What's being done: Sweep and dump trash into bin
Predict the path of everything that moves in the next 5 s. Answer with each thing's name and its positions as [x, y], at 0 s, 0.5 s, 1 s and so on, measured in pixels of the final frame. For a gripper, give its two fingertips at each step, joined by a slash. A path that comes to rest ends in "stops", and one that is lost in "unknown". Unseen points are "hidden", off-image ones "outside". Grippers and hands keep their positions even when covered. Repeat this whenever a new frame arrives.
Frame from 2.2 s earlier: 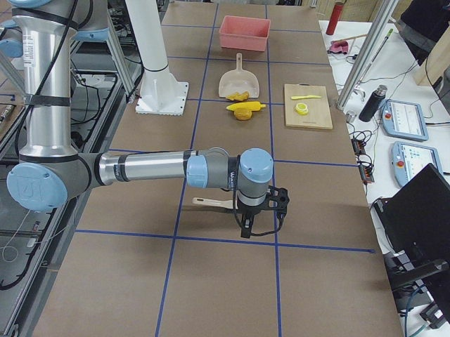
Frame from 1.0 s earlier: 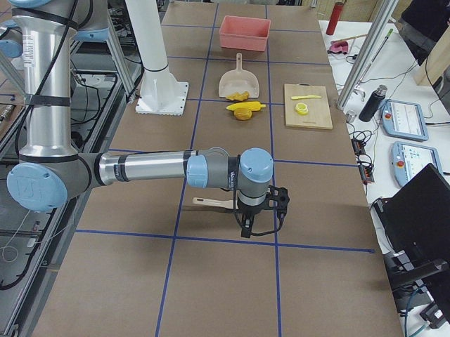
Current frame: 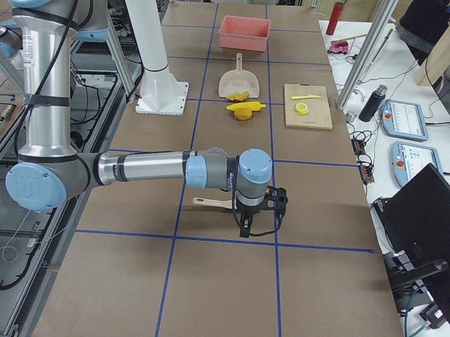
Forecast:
beige hand brush with black bristles: [228, 205] [228, 205] [228, 205] [228, 205] [228, 205] [228, 205] [228, 205] [228, 205] [228, 205] [241, 187] [254, 168]
robot's left gripper: outside outside outside outside outside outside outside [255, 9]/[243, 13] [249, 28]/[236, 28] [250, 36]/[236, 36] [248, 42]/[234, 42]
robot's right gripper: [247, 209]/[244, 233] [249, 204]/[246, 228] [239, 181]/[237, 204] [211, 188]/[212, 210] [207, 196]/[209, 216] [215, 194]/[217, 213] [212, 192]/[213, 211] [209, 197]/[210, 215] [208, 202]/[208, 209] [212, 197]/[212, 202] [230, 173]/[231, 177]

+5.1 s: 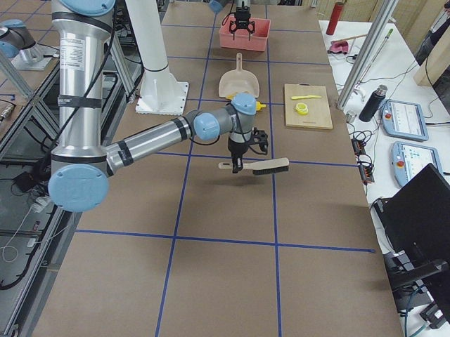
beige hand brush with black bristles: [256, 166] [252, 152] [249, 138] [245, 124] [240, 118] [234, 111] [232, 105] [230, 98] [229, 91] [230, 84] [232, 78]
yellow toy corn cob: [246, 106] [246, 106] [246, 106] [246, 106] [246, 104] [247, 102] [248, 98] [250, 95] stops
round yellow-brown toy potato: hidden hidden hidden [242, 113] [241, 110] [239, 107] [237, 101] [235, 94] [232, 87] [230, 86] [228, 86]
knobbly tan toy ginger root: [238, 96] [238, 96] [238, 96] [238, 96] [238, 96] [238, 96] [239, 92] [240, 87] [242, 83] stops
robot's left gripper: [248, 43]/[234, 43] [250, 52]/[236, 52] [247, 60]/[233, 59] [245, 63]/[232, 62] [244, 64]/[231, 63] stops
robot's right gripper: [233, 169]/[234, 174] [243, 141]/[244, 144] [234, 128]/[236, 131] [226, 126]/[227, 129] [224, 121]/[224, 124] [216, 113]/[217, 115] [213, 105]/[213, 108] [212, 101]/[212, 104] [212, 92]/[212, 95] [212, 82]/[212, 86] [213, 73]/[212, 77]

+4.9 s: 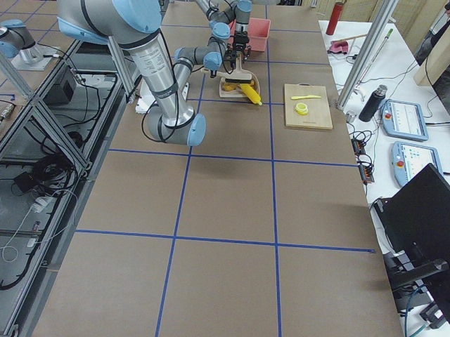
beige hand brush with black bristles: [231, 77] [239, 81] [248, 96] [252, 106] [247, 105] [243, 98] [240, 89] [244, 81] [249, 78] [261, 93] [263, 118]
beige dustpan: [239, 80] [239, 80] [239, 80] [239, 80] [239, 80] [239, 80] [239, 80] [239, 80] [240, 80] [242, 79] [249, 70]
yellow toy corn cob: [250, 93] [250, 94] [250, 94] [249, 93] [248, 91] [246, 88] [243, 85] [243, 86] [242, 86] [244, 85] [252, 76]
round yellow-brown toy potato: [229, 86] [228, 86] [228, 86] [228, 86] [228, 86] [227, 86] [226, 86] [226, 86] [226, 86] [228, 85] [236, 77]
robot's right gripper: [211, 74]/[211, 78] [218, 76]/[218, 79] [228, 101]/[229, 104] [240, 113]/[242, 115] [233, 111]/[235, 113] [224, 102]/[226, 104] [223, 91]/[224, 94] [223, 82]/[224, 85] [233, 76]/[234, 79] [242, 92]/[243, 96] [249, 117]/[250, 121]

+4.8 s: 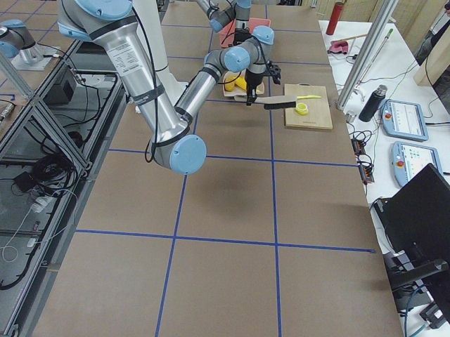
beige hand brush with black bristles: [268, 102] [257, 135] [248, 164] [245, 177] [242, 191] [240, 191] stops
beige dustpan: [243, 78] [256, 61] [263, 44] [257, 27] [250, 11] [243, 9] [238, 9] [236, 7] [236, 6] [237, 20] [238, 35]
yellow toy corn cob: [245, 85] [259, 66] [267, 47] [259, 30] [251, 12] [243, 12] [246, 22] [253, 32] [261, 35] stops
round yellow-brown toy potato: [229, 85] [244, 68] [254, 51] [248, 34] [242, 16] [235, 15] hidden hidden [252, 34] stops
knobbly tan toy ginger root: hidden hidden [266, 43] [259, 25] [251, 8] [242, 6] [250, 19] [258, 30] stops
robot's left gripper: [240, 65]/[235, 65] [246, 56]/[241, 57] [252, 31]/[248, 32] [240, 5]/[237, 7] outside/[225, 1] outside outside outside outside outside [239, 12]/[235, 13]
robot's right gripper: [248, 104]/[248, 107] [244, 134]/[245, 138] [223, 161]/[223, 166] [218, 181]/[218, 186] [220, 188]/[220, 192] [218, 187]/[217, 192] [216, 187]/[216, 192] [217, 186]/[216, 191] [219, 179]/[217, 195] [237, 172]/[235, 190] [263, 166]/[264, 186]

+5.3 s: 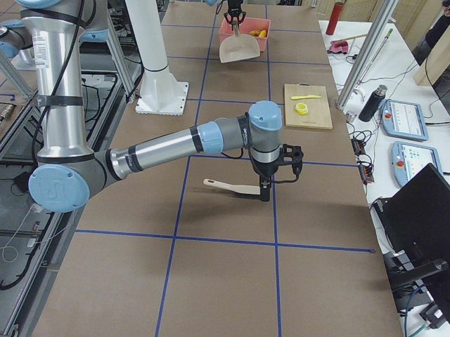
beige dustpan: [239, 45] [238, 59] [236, 74] [235, 78] stops
robot's left gripper: [237, 31]/[232, 31] [237, 57]/[232, 57] [238, 64]/[233, 63] [238, 65]/[233, 64] [237, 65]/[232, 64] [237, 65]/[232, 65] [238, 66]/[231, 65] [241, 62]/[227, 59] [247, 48]/[233, 47] [259, 25]/[246, 28] [255, 3]/[248, 8]
robot's right gripper: [267, 175]/[267, 197] [260, 197]/[257, 220] [258, 196]/[254, 219] [259, 194]/[256, 217] [258, 197]/[254, 220] [259, 197]/[255, 220] [260, 194]/[257, 217] [259, 195]/[256, 217] [250, 200]/[249, 224] [248, 204]/[249, 228] [249, 205]/[249, 230]

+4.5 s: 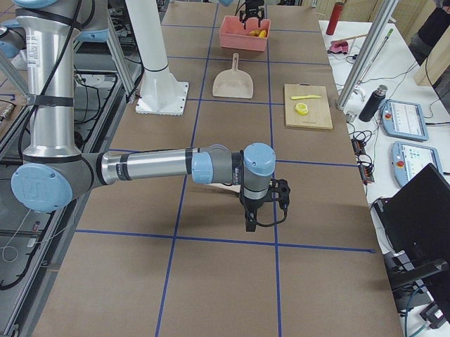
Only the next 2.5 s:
robot's left gripper: [258, 26]/[246, 29] [256, 4]/[249, 9] outside outside outside outside/[248, 0]

